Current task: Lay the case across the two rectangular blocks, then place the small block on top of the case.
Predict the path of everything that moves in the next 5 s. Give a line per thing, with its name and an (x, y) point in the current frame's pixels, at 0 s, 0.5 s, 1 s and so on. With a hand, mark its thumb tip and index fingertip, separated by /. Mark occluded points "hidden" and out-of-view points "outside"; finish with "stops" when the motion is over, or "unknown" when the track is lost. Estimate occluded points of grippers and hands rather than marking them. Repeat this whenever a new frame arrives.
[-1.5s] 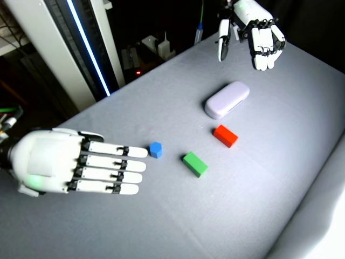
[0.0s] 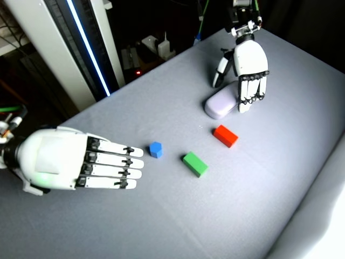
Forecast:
lavender case: (227, 100) (223, 98) (229, 97) (216, 132) (211, 142) stops
left robot hand: (109, 142)/(143, 153) (111, 141)/(144, 152) (112, 141)/(144, 152) (113, 144)/(143, 155) (113, 143)/(145, 153) (114, 142)/(146, 153) (115, 141)/(146, 152) (115, 139)/(147, 150) (122, 140)/(153, 149) (132, 144)/(161, 148) (142, 147)/(169, 148)
right robot hand: (215, 87)/(242, 112) (215, 88)/(237, 108) (221, 87)/(250, 104) (210, 117)/(236, 145) (206, 126)/(229, 155) (207, 127)/(230, 155) (207, 124)/(234, 153) (208, 110)/(241, 134) (212, 92)/(251, 107) (218, 78)/(261, 82) (223, 63)/(272, 57)

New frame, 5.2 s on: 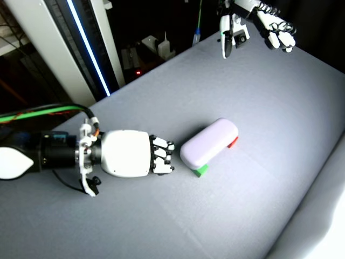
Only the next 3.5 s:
left robot hand: (147, 148)/(172, 147) (148, 148)/(168, 146) (156, 145)/(171, 143) (186, 135)/(201, 132) (202, 135)/(220, 132) (202, 132)/(231, 123) (201, 129)/(243, 115) (201, 127)/(250, 110)
right robot hand: (225, 58)/(276, 47) (224, 59)/(273, 51) (222, 60)/(270, 54) (222, 60)/(269, 57) (221, 60)/(267, 58) stops

